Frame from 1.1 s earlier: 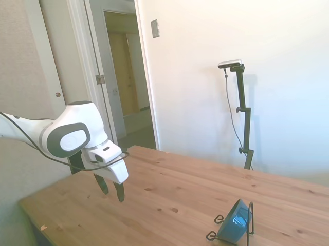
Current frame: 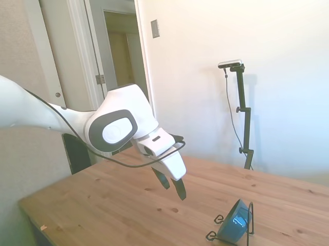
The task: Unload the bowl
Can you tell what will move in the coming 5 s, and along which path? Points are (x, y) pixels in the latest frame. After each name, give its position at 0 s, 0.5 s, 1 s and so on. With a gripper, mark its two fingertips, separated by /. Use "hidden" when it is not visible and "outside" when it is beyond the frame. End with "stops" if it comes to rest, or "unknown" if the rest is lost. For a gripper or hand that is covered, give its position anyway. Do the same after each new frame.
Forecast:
blue bowl: (234, 222) (234, 222) (234, 222) (234, 222) (234, 222) (234, 222) (234, 221) (233, 221) (227, 209) (217, 192) (194, 187)
gripper: (183, 197)/(169, 187) (217, 203)/(202, 194) (227, 211)/(212, 202) (238, 223)/(223, 212) (249, 228)/(232, 216) (257, 232)/(240, 220) (251, 228)/(241, 221) (245, 222)/(241, 220) (241, 217)/(241, 217) (224, 187)/(224, 187) (194, 182)/(194, 182)

